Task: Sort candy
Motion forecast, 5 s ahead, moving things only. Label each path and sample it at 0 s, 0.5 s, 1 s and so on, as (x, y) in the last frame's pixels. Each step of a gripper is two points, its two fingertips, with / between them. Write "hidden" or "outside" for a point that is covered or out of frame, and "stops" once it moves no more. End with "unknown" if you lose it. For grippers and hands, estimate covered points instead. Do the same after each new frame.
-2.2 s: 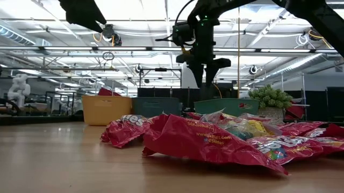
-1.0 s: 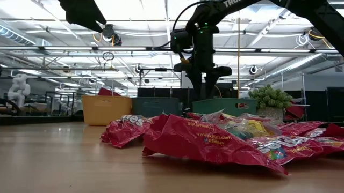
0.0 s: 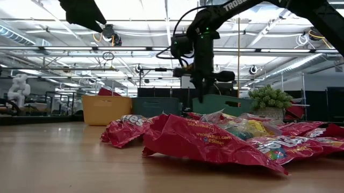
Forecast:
green plastic bin: (222, 110) (216, 109) (211, 111) stops
robot's right gripper: (201, 102)/(201, 102) (192, 100)/(192, 100) (185, 98)/(189, 99) (179, 86)/(186, 89) (150, 65)/(155, 69) (145, 76)/(148, 79) (152, 87)/(154, 89) (161, 95)/(162, 95) (165, 99)/(165, 99) (170, 99)/(170, 100) (170, 99)/(170, 100)

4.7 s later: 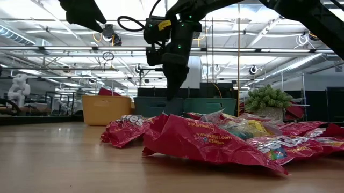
robot's right gripper: (170, 99)/(170, 99) (170, 99)/(171, 99) (166, 86)/(167, 87) (188, 55)/(190, 56) (228, 42)/(231, 44) (244, 44)/(247, 47) (222, 29)/(231, 41) (245, 55)/(263, 61) (287, 104)/(311, 108) (267, 108)/(287, 109) (270, 132)/(280, 130)

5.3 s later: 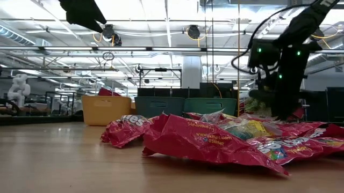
small pink wrapped candy: (276, 123) (230, 60) (173, 55) (160, 95) hidden hidden hidden hidden hidden hidden hidden
red Skittles packet: (128, 130) (128, 130) (128, 130) (128, 130) (128, 130) (128, 130) (128, 130) (128, 130) (125, 128) (122, 88) (130, 53)
robot's left gripper: (103, 32)/(106, 24) (103, 32)/(106, 24) (103, 32)/(105, 24) (103, 32)/(105, 24) (108, 28)/(110, 19) (129, 12)/outside (163, 26)/(166, 17) (162, 64)/(159, 54) (129, 133)/(98, 136) (109, 104)/(103, 103) (142, 47)/(140, 46)
robot's right gripper: (275, 126)/(276, 126) (234, 63)/(234, 63) (170, 47)/(170, 47) (159, 79)/(164, 80) (177, 75)/(186, 78) (239, 48)/(249, 50) (285, 46)/(292, 59) (305, 60)/(312, 73) (315, 69)/(324, 82) (313, 68)/(323, 82) (308, 67)/(319, 80)

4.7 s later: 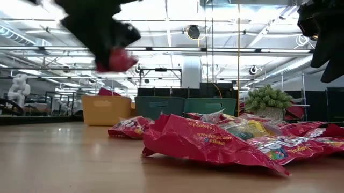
red Skittles packet: (116, 61) (139, 47) (130, 62) (121, 77) (115, 82) (118, 84) hidden hidden hidden hidden hidden
red Skittles packet: (133, 128) (133, 128) (133, 128) (133, 128) (133, 128) (133, 128) (133, 128) (133, 128) (133, 128) (134, 126) (132, 104)
robot's left gripper: (117, 72)/(113, 71) (141, 53)/(140, 52) (122, 81)/(122, 81) (118, 83)/(121, 82) (113, 85)/(116, 85) (115, 85)/(117, 84) (114, 85)/(118, 85) (119, 84)/(121, 82) (133, 61)/(130, 55) (147, 106)/(139, 109) (124, 147)/(119, 151)
robot's right gripper: (313, 68)/(323, 82) (302, 65)/(313, 79) (295, 66)/(310, 80) (293, 65)/(311, 79) (292, 63)/(310, 78) (292, 63)/(310, 78) (292, 62)/(310, 77) (295, 66)/(311, 80) (324, 71)/(333, 84) (328, 71)/(330, 84) (328, 71)/(330, 84)

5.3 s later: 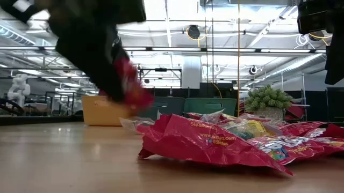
red Skittles packet: (131, 87) (121, 93) (112, 99) (104, 103) stops
red candy in clear wrapper: (141, 127) (141, 127) (141, 127) (141, 127) (141, 127) (141, 127) (141, 127) hidden hidden (153, 66) (158, 67)
robot's left gripper: (119, 101)/(117, 101) (127, 53)/(127, 53) (119, 70)/(120, 70) (117, 75)/(122, 77) (116, 74)/(122, 76) (139, 66)/(136, 62) (146, 98)/(136, 98) (149, 135)/(136, 139) (136, 117)/(135, 117) (154, 48)/(154, 48) (156, 78)/(157, 77)
robot's right gripper: (328, 71)/(329, 84) (315, 68)/(320, 81) (299, 66)/(310, 79) (297, 65)/(311, 79) (298, 65)/(311, 79) (299, 66)/(311, 79) (300, 66)/(311, 80) (309, 66)/(321, 81) (309, 63)/(318, 78) (306, 62)/(316, 78) (298, 60)/(311, 76)

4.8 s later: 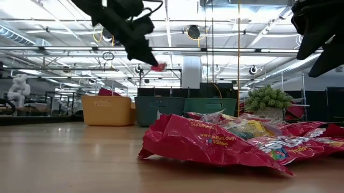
yellow wrapped candy: (229, 118) (229, 118) (229, 118) (229, 119) (229, 119) (229, 119) (223, 88) (214, 50) (212, 71) hidden hidden
robot's left gripper: (157, 65)/(157, 65) (161, 80)/(164, 77) (164, 73)/(169, 68) (166, 63)/(172, 54) (153, 45)/(153, 32) (124, 70)/(114, 55) (104, 78)/(95, 65) (113, 32)/(101, 13) (109, 37)/(96, 20) (109, 39)/(96, 24) (109, 39)/(96, 23)
robot's right gripper: (299, 60)/(310, 76) (298, 60)/(312, 76) (297, 60)/(312, 76) (295, 62)/(305, 77) (225, 65)/(229, 74) (219, 123)/(222, 123) (225, 133)/(225, 133) (213, 52)/(213, 52) (211, 71)/(213, 71) (208, 72)/(218, 74) (202, 64)/(209, 70)

